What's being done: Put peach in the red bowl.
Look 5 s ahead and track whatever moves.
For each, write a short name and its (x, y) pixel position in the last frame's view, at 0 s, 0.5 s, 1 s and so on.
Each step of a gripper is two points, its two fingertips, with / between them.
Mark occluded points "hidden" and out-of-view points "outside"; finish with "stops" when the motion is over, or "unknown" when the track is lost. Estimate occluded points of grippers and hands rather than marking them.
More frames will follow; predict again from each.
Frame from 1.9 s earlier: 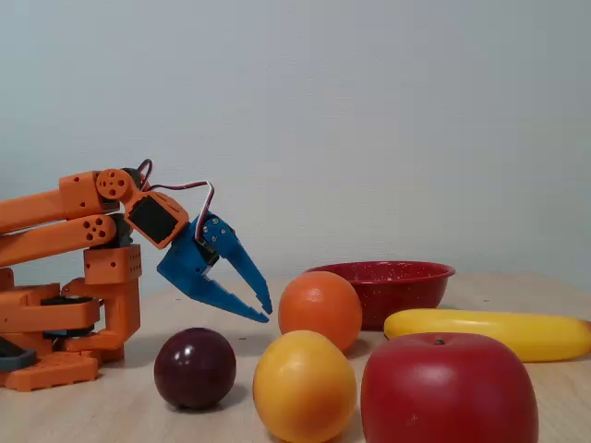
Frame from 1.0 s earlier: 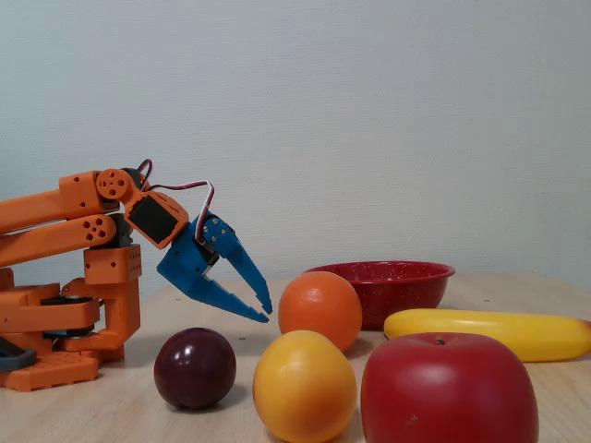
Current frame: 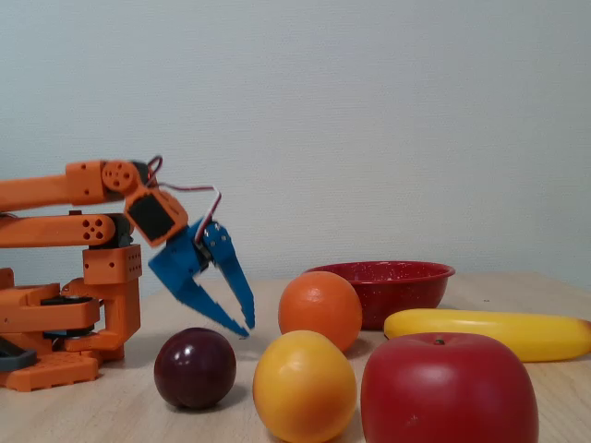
gripper: (249, 340)/(249, 340) (246, 286)/(246, 286) (250, 255)/(250, 255) (266, 239)/(266, 239) (265, 246)/(265, 246) (254, 282)/(255, 282) (250, 317)/(297, 314) (226, 329)/(330, 328) (213, 346)/(325, 344) (217, 363)/(341, 358) (220, 385)/(345, 376)

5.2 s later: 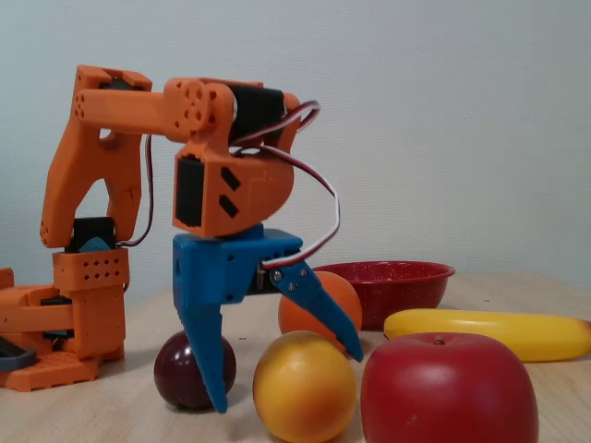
yellow-orange peach: (305, 388) (303, 388) (305, 388) (302, 388) (299, 388) (304, 386) (303, 385) (304, 378) (315, 343) (329, 270) (317, 212)
gripper: (222, 395)/(347, 384) (226, 412)/(353, 399) (236, 413)/(363, 400) (242, 413)/(363, 402) (245, 418)/(356, 407) (250, 420)/(344, 408) (250, 419)/(344, 407) (250, 415)/(344, 403) (259, 396)/(355, 384) (292, 301)/(385, 282) (279, 239)/(360, 219)

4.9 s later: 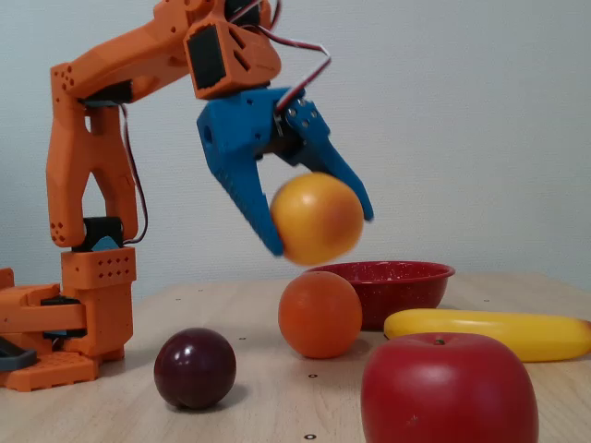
yellow-orange peach: (316, 219) (319, 187) (382, 153) (370, 162) (367, 222) (367, 263) (372, 271) (395, 284) (373, 286) (351, 288) (363, 287)
gripper: (281, 254)/(366, 235) (289, 220)/(363, 197) (376, 184)/(415, 150) (371, 190)/(392, 154) (363, 247)/(384, 214) (361, 293)/(384, 263) (362, 292)/(376, 264) (370, 281)/(381, 252) (381, 269)/(384, 260) (382, 231)/(382, 231) (366, 187)/(366, 187)

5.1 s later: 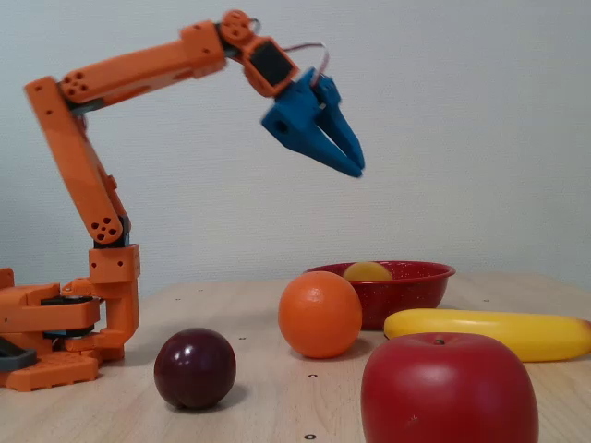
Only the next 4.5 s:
gripper: (361, 176)/(361, 176) (303, 172)/(303, 172) (267, 204)/(267, 204) (256, 240)/(256, 240) (255, 294)/(255, 294) (265, 334)/(265, 334) (266, 349)/(266, 349) stops

